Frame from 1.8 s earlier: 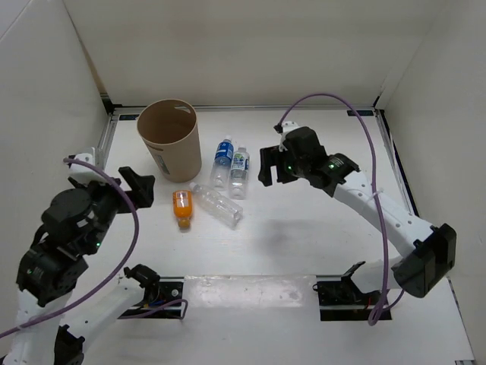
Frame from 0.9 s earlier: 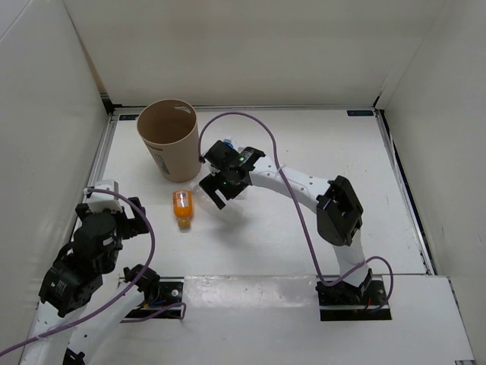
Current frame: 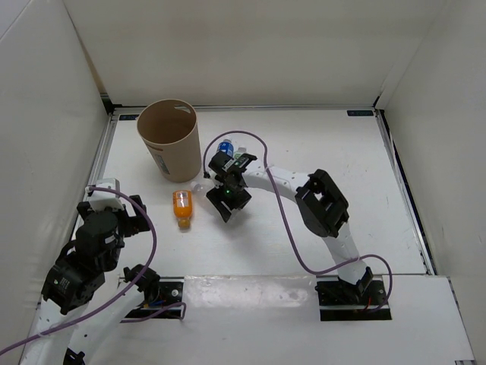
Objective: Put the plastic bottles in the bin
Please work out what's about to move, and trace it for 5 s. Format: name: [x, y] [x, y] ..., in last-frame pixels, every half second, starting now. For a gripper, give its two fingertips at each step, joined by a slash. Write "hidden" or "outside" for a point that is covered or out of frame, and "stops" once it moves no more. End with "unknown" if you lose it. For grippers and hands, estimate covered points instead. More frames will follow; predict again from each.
clear unlabeled bottle: [217, 203] [219, 206] [216, 176] [184, 117] [156, 94] [156, 89] [166, 132] [168, 141] stops
robot's left gripper: [111, 209]/[143, 206] [111, 209]/[143, 206] [110, 209]/[142, 206] [103, 212]/[136, 206] [102, 213]/[134, 206] [102, 213]/[135, 206] [102, 213]/[134, 206] [101, 214]/[133, 206] [103, 213]/[134, 205] stops
robot's right gripper: [225, 221]/[238, 211] [229, 228]/[241, 218] [233, 207]/[246, 195] [197, 132]/[213, 118] [164, 123]/[178, 108] [167, 111]/[180, 98] [160, 122]/[178, 104] [194, 113]/[220, 98] [240, 137]/[263, 132] [242, 159]/[263, 159] [237, 161]/[256, 164]

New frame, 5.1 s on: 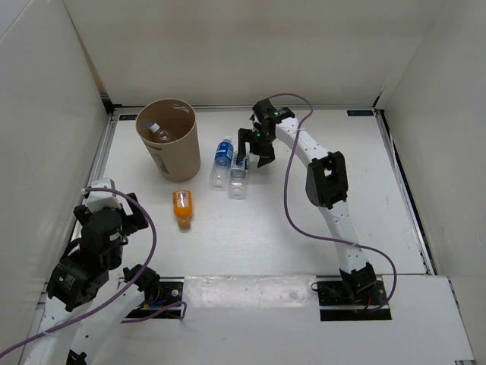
clear bottle with white-green label: [239, 173] [241, 176] [240, 181] [254, 187] [208, 134] [162, 108] [163, 106] [164, 124] stops
robot's left gripper: [106, 213]/[137, 205] [106, 212]/[138, 205] [106, 212]/[138, 205] [106, 212]/[138, 205] [105, 213]/[137, 205] [104, 213]/[136, 206] [103, 214]/[134, 206] [103, 213]/[135, 206] [124, 211]/[154, 205] [164, 212]/[190, 206] [168, 208]/[193, 202]
robot's right gripper: [237, 164]/[257, 167] [231, 166]/[250, 169] [236, 170]/[246, 173] [251, 175]/[262, 178] [207, 135]/[221, 128] [155, 104]/[170, 94] [166, 95]/[182, 88] [177, 115]/[200, 104] [263, 132]/[287, 131] [266, 143]/[288, 144] [258, 143]/[280, 142]

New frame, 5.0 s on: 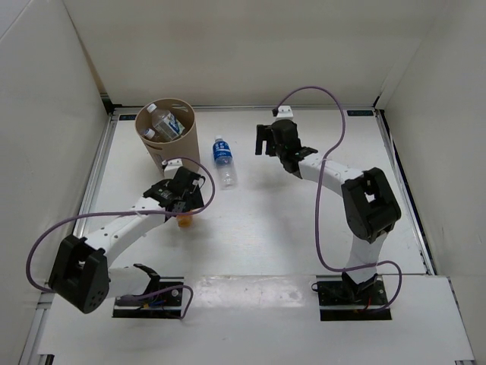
small orange bottle: [182, 208] [182, 207] [184, 184] hidden hidden hidden hidden hidden hidden hidden hidden
robot's left gripper: [168, 208]/[193, 202] [171, 210]/[188, 206] [174, 188]/[193, 184] [153, 137]/[175, 132] [137, 121]/[158, 116] [138, 128]/[165, 121] [107, 174]/[139, 165] [107, 207]/[139, 198] stops
robot's right gripper: [258, 143]/[280, 142] [257, 148]/[278, 145] [256, 148]/[277, 145] [252, 149]/[273, 144] [254, 148]/[275, 144] [254, 148]/[275, 144] [249, 146]/[269, 141] [210, 156]/[228, 150] [222, 166]/[239, 166] [220, 172]/[236, 173] [226, 179]/[234, 179]

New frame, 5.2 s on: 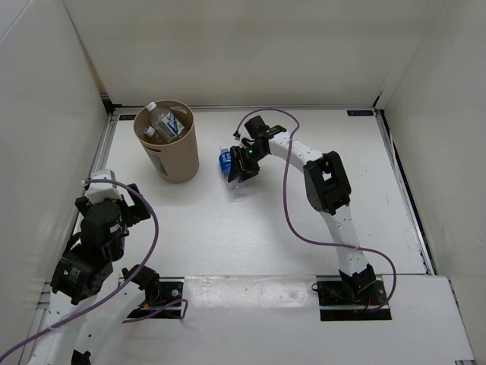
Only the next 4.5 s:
clear bottle with blue label: [231, 170] [238, 174] [238, 161] [234, 132] [188, 78] [172, 81] [173, 100] [175, 111] stops
robot's right gripper: [229, 181]/[238, 182] [238, 190]/[247, 190] [236, 177]/[246, 175] [234, 156]/[244, 153] [183, 92]/[195, 86] [163, 107]/[174, 100] [168, 116]/[188, 106] [175, 121]/[198, 110] [219, 112]/[249, 103] [294, 180]/[323, 173]

